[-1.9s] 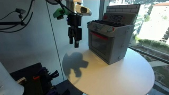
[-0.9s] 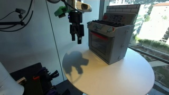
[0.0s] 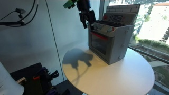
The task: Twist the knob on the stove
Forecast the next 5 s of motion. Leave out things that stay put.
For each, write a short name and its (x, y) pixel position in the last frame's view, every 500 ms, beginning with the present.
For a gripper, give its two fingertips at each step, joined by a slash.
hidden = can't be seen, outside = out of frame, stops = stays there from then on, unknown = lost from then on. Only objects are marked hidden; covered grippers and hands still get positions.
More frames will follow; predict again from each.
gripper: (92, 30)/(86, 29) (100, 27)/(93, 25) (106, 27)/(99, 25) (106, 28)/(99, 25) (109, 28)/(102, 26) (109, 30)/(102, 27) (109, 30)/(102, 26) stops

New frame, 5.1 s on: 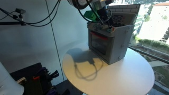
gripper: (110, 29)/(103, 25) (110, 29)/(104, 26) (110, 29)/(108, 28) (110, 29)/(109, 28) (110, 29)/(109, 28) (109, 29)/(109, 28) (109, 29)/(110, 28) (111, 28)/(112, 24) (112, 29)/(112, 20) (110, 29)/(109, 21) (104, 30)/(102, 23)

